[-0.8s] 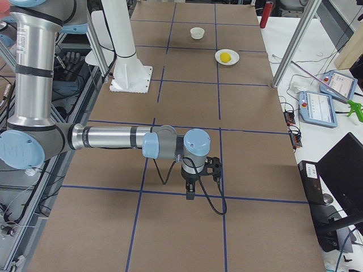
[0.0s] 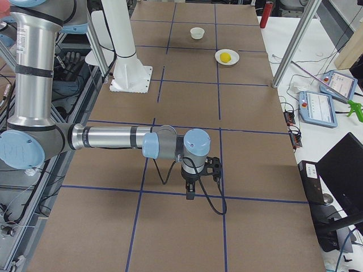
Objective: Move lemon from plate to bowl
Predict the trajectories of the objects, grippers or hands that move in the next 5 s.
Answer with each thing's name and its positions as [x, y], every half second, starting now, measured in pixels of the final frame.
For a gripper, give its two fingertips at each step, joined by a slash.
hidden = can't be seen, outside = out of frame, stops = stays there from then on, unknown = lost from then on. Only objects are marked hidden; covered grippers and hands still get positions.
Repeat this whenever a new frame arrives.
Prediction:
yellow lemon: [225, 57] [225, 57] [225, 57] [225, 57] [225, 57] [225, 57] [226, 56] [228, 46] [230, 37] [227, 29] [215, 26]
right black gripper: outside outside [222, 18]/[222, 14] [224, 36]/[223, 32] [224, 47]/[223, 43] [223, 55]/[223, 50] [223, 60]/[223, 55] [226, 50]/[226, 46] [230, 40]/[229, 36] [228, 33]/[227, 29] [215, 29]/[215, 25]

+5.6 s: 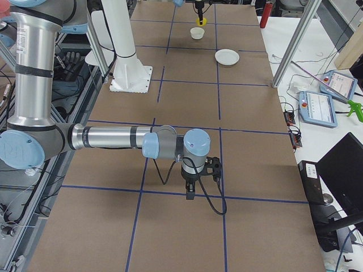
yellow lemon: [201, 22] [199, 25] [197, 29] stops
right black gripper: [201, 24]/[201, 21] [200, 27]/[199, 24] [198, 30]/[198, 27] [197, 31]/[197, 27] outside outside outside outside outside outside outside

